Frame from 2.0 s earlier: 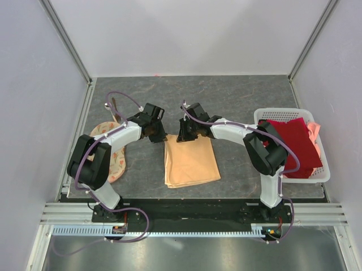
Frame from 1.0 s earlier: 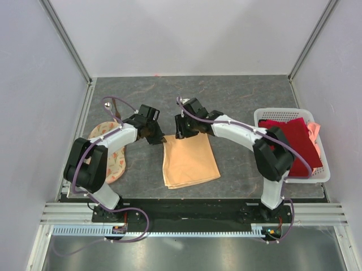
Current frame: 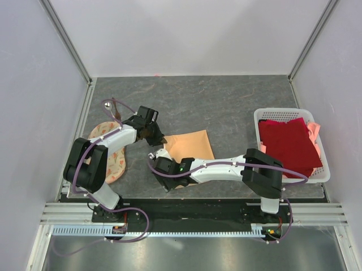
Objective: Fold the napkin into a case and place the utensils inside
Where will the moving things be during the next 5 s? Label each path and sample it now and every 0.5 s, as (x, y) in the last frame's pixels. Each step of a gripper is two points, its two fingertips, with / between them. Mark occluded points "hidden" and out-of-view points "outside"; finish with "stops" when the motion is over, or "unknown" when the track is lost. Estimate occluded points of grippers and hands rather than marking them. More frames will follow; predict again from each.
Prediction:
peach satin napkin: (191, 160) (189, 161) (186, 161) (181, 162) (187, 161) (190, 161) (194, 158) stops
robot's left gripper: (166, 142)/(166, 142) (166, 141)/(166, 141) (161, 141)/(161, 141) (155, 142)/(155, 142) (165, 139)/(165, 139) (173, 141)/(173, 141) (179, 136)/(179, 136) (181, 137)/(182, 137) (182, 136)/(196, 134) (171, 128)/(171, 128) (176, 134)/(176, 134)
robot's right gripper: (166, 186)/(175, 179) (167, 184)/(172, 181) (167, 182)/(167, 182) (168, 185)/(168, 185) (179, 180)/(179, 180) (189, 181)/(189, 181) (192, 181)/(198, 180) (200, 168)/(212, 166) (196, 160)/(209, 157) (185, 145)/(197, 142) (186, 138)/(193, 137)

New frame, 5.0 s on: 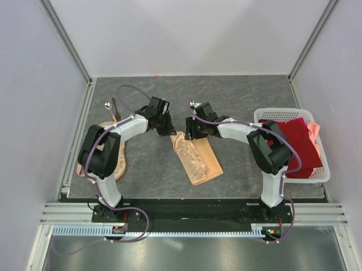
robot's left gripper: (176, 134)/(176, 134) (181, 137)/(181, 137) (184, 139)/(186, 139) (183, 136)/(183, 136) (186, 138)/(186, 138) (187, 137)/(187, 137) (190, 146)/(195, 145) (197, 171)/(203, 174) (196, 177)/(202, 181) (197, 178)/(203, 184) (198, 179)/(198, 179)
robot's right gripper: (186, 138)/(193, 137) (187, 137)/(193, 136) (197, 153)/(206, 152) (201, 162)/(208, 161) (203, 168)/(206, 167) (204, 174)/(204, 174) (202, 174)/(202, 174) stops

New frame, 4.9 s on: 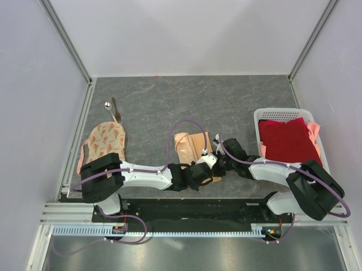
robot's left gripper: (198, 179)/(198, 180) (198, 178)/(198, 178) (197, 180)/(201, 184) (184, 158)/(186, 158) (180, 150)/(180, 150) (185, 134)/(185, 134) (189, 135)/(189, 135) (192, 136)/(192, 136) (191, 126)/(193, 125) (182, 131)/(182, 131) (184, 142)/(184, 142)
robot's right gripper: (201, 175)/(201, 175) (199, 182)/(199, 182) (201, 182)/(202, 182) (195, 180)/(203, 180) (199, 180)/(199, 180) (197, 174)/(205, 174) (197, 163)/(206, 163) (193, 151)/(198, 151) (192, 142)/(196, 142) (187, 137)/(187, 137) (191, 137)/(191, 137)

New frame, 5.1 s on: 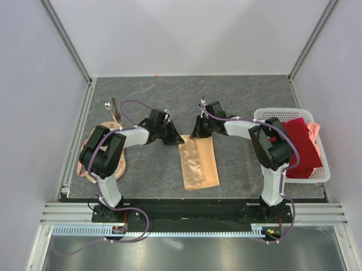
robot's left gripper: (184, 142)/(184, 142) (194, 150)/(194, 150) (190, 179)/(190, 179) (182, 180)/(183, 180) (205, 177)/(214, 182) (211, 180)/(219, 186) (213, 183)/(213, 183) (210, 180)/(210, 180) (209, 180)/(209, 180) (210, 182)/(210, 182) (204, 163)/(208, 164)
robot's right gripper: (191, 137)/(191, 137) (191, 137)/(194, 137) (204, 152)/(204, 152) (208, 149)/(213, 150) (225, 145)/(238, 150) (227, 146)/(240, 151) (221, 150)/(235, 154) (208, 153)/(219, 157) (208, 154)/(216, 157) (212, 154)/(212, 154) (212, 152)/(212, 152)

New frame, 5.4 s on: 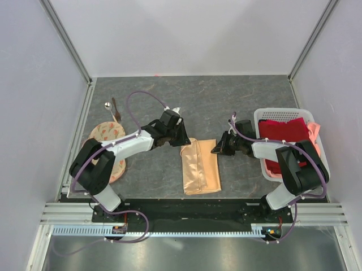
peach satin napkin: (200, 167) (200, 166) (197, 167) (193, 166) (192, 165) (191, 165) (193, 164) (195, 163) (196, 163) stops
robot's left gripper: (189, 143)/(190, 143) (192, 144)/(192, 144) (194, 145)/(194, 145) (195, 146)/(195, 146) (195, 142)/(195, 142) (187, 161)/(187, 161) (193, 165)/(193, 165) (191, 164)/(191, 164) (186, 165)/(186, 165) (189, 162)/(189, 162) (183, 159)/(183, 159)
robot's right gripper: (212, 152)/(212, 152) (210, 150)/(210, 150) (200, 148)/(200, 148) (194, 149)/(194, 149) (194, 148)/(194, 148) (194, 150)/(194, 150) (192, 149)/(192, 149) (189, 147)/(189, 147) (189, 147)/(189, 147) (184, 150)/(184, 150) (182, 153)/(182, 153)

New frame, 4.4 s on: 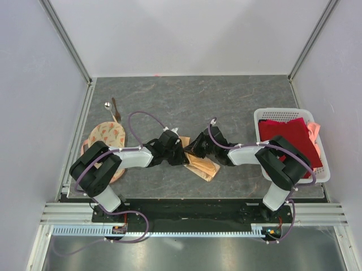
robot's left gripper: (189, 162)/(189, 162) (183, 161)/(183, 161) (169, 149)/(169, 149) (168, 149)/(168, 149) (168, 149)/(168, 149) (173, 137)/(173, 137) (186, 136)/(186, 136) (182, 149)/(182, 149) (172, 151)/(172, 151) (169, 165)/(169, 165) (178, 170)/(178, 170)
robot's right gripper: (184, 150)/(184, 150) (182, 153)/(183, 153) (178, 153)/(183, 154) (176, 153)/(183, 152) (176, 161)/(180, 159) (176, 164)/(184, 159) (180, 161)/(189, 158) (194, 146)/(203, 147) (207, 171)/(209, 172) (206, 158)/(212, 158) (206, 156)/(213, 156)

